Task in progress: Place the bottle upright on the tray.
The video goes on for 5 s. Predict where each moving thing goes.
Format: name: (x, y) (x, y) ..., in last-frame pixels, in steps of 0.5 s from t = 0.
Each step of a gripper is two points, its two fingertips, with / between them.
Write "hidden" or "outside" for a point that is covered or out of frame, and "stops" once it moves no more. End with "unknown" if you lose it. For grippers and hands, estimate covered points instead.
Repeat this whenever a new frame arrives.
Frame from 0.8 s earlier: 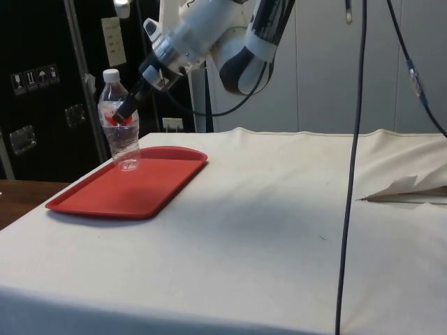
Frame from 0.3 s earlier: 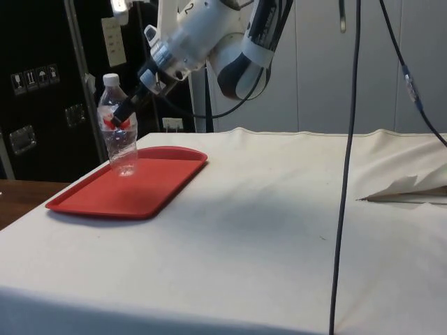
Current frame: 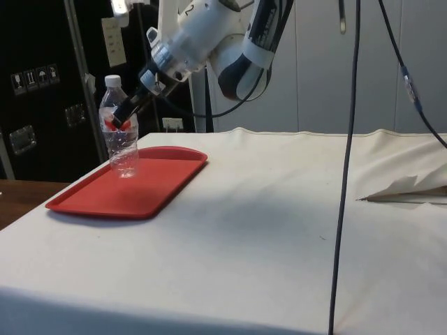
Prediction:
clear plastic water bottle: (119, 129) (118, 131) (117, 132) (115, 134) (116, 136) stops
black two-finger gripper: (115, 125)/(123, 122) (113, 126)/(122, 124) (112, 127)/(120, 124) (111, 130)/(119, 127) (112, 132)/(120, 130) (114, 134)/(122, 131) (113, 135)/(123, 131) (109, 135)/(127, 129) (106, 129)/(124, 123) (103, 118)/(121, 113) (98, 101)/(116, 98)

